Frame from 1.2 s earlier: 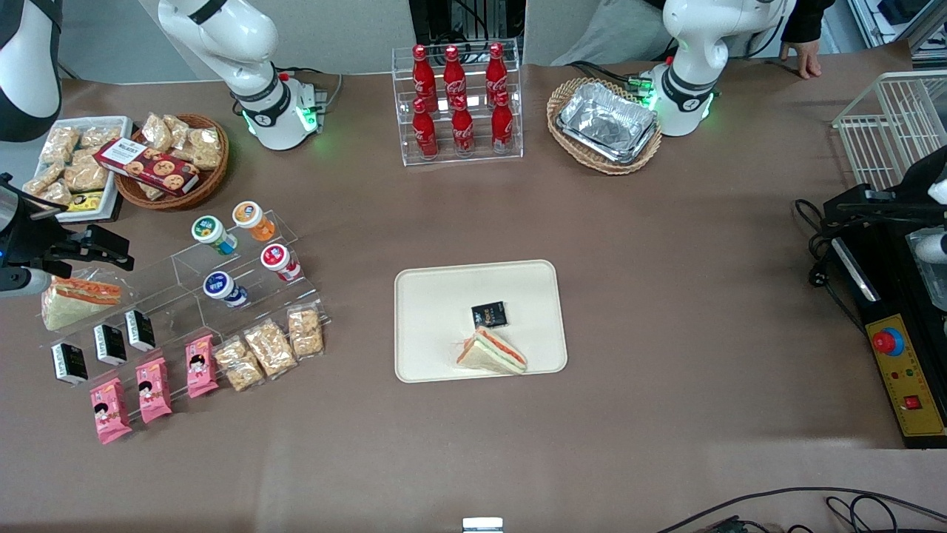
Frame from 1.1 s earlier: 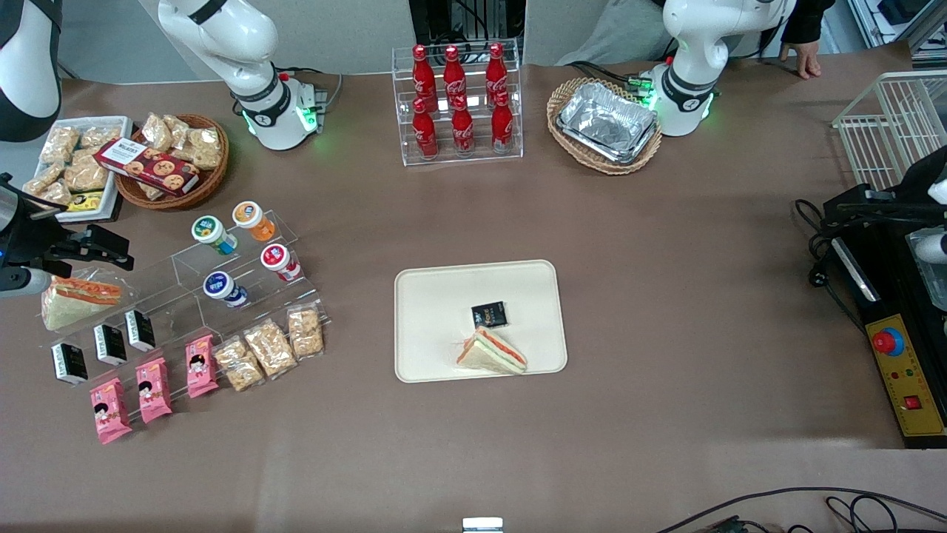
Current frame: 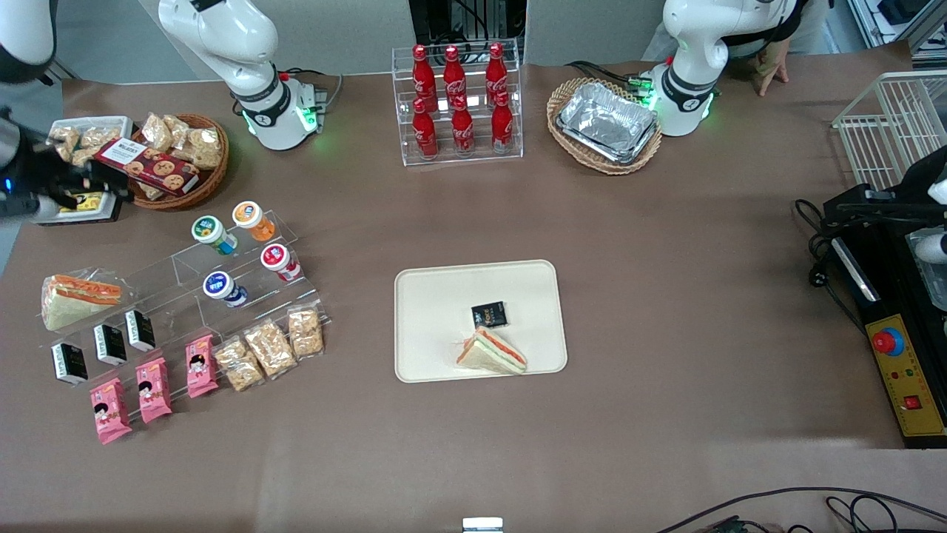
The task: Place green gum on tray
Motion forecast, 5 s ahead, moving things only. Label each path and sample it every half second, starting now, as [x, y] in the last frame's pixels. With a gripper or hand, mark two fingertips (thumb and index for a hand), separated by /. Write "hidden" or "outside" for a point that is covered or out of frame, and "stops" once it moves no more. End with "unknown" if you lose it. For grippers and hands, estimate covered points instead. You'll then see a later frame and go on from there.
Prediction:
green gum bottle: [213, 234] [213, 234] [213, 234] [213, 234] [213, 234] [213, 234] [213, 234] [213, 234] [213, 234] [198, 226] [225, 205]
human hand: [786, 81]/[762, 95] [787, 81]/[762, 95] [818, 36]/[805, 43] outside outside outside outside outside outside outside outside
gripper: [82, 209]/[133, 201] [78, 183]/[123, 174] [94, 195]/[139, 185] [132, 214]/[176, 202] [164, 228]/[206, 217] [184, 229]/[226, 220] [187, 228]/[229, 220] [191, 230]/[231, 222] [203, 233]/[229, 228] [192, 229]/[218, 223] [144, 192]/[175, 186]

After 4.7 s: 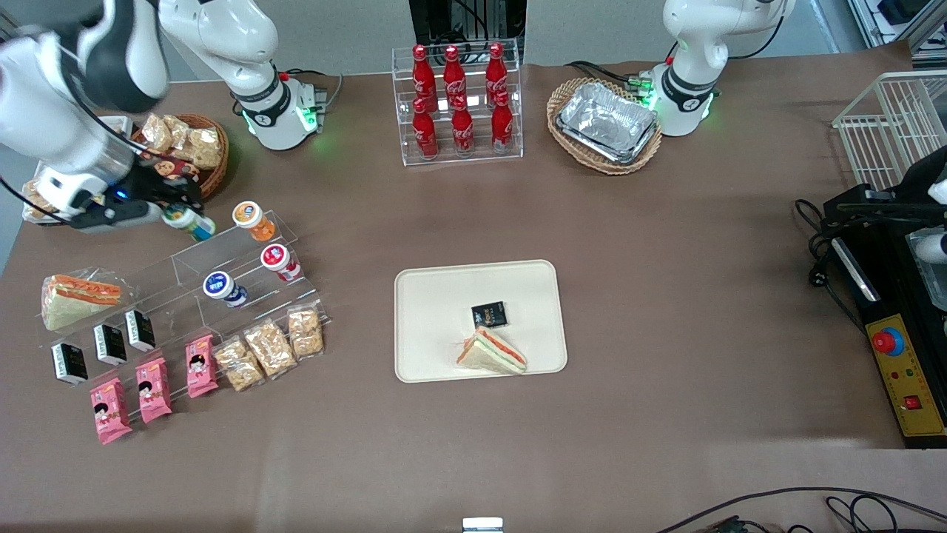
green gum bottle: [188, 221] [248, 196] [333, 207] [421, 252] hidden hidden [426, 289] stops
gripper: [174, 217]/[201, 211] [170, 183]/[203, 179] [344, 189]/[375, 186] [408, 243]/[435, 241] [426, 275]/[450, 275] [420, 284]/[448, 285] [412, 284]/[452, 286] [319, 265]/[367, 266] [185, 253]/[242, 252] [120, 260]/[175, 248] [68, 262]/[124, 254]

